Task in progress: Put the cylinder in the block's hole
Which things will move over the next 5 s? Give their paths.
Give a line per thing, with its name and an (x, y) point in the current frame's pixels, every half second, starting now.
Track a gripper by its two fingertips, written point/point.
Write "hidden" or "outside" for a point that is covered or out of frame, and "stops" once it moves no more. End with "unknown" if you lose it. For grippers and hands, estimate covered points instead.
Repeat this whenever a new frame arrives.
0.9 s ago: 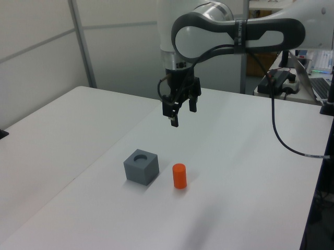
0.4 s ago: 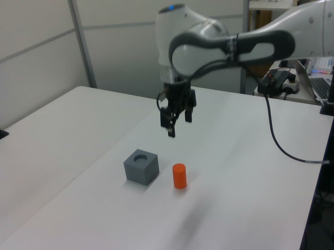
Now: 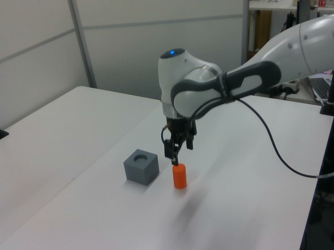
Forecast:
orange cylinder: (180, 176) (180, 176) (180, 176) (171, 156) (155, 136) (149, 141) (142, 147) (144, 151) stops
gripper: (189, 150)/(175, 164) (189, 163)/(176, 178) (186, 169)/(176, 180) (178, 158)/(171, 165) (160, 129)/(152, 135) (155, 137)/(146, 143) (146, 143)/(137, 149) (150, 148)/(141, 155) (151, 145)/(138, 154) (167, 123)/(149, 134) (192, 119)/(173, 130)

